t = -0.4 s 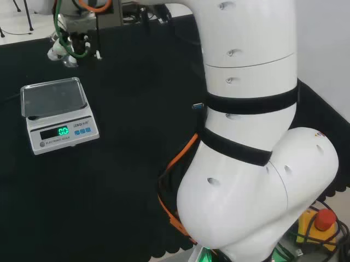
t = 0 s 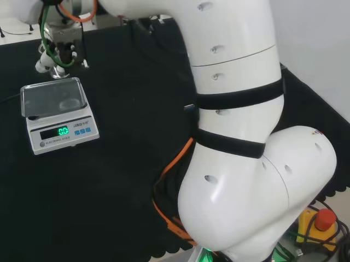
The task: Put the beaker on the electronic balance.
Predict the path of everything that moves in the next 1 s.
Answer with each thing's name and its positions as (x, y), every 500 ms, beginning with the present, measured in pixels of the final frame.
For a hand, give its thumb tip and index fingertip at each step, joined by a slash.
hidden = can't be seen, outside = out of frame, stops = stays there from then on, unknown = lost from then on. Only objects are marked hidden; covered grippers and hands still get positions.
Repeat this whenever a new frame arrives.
clear glass beaker: (58, 68) (55, 86) (54, 91)
white robot hand: (65, 62)/(48, 69) (62, 81)/(45, 85) (61, 85)/(44, 89)

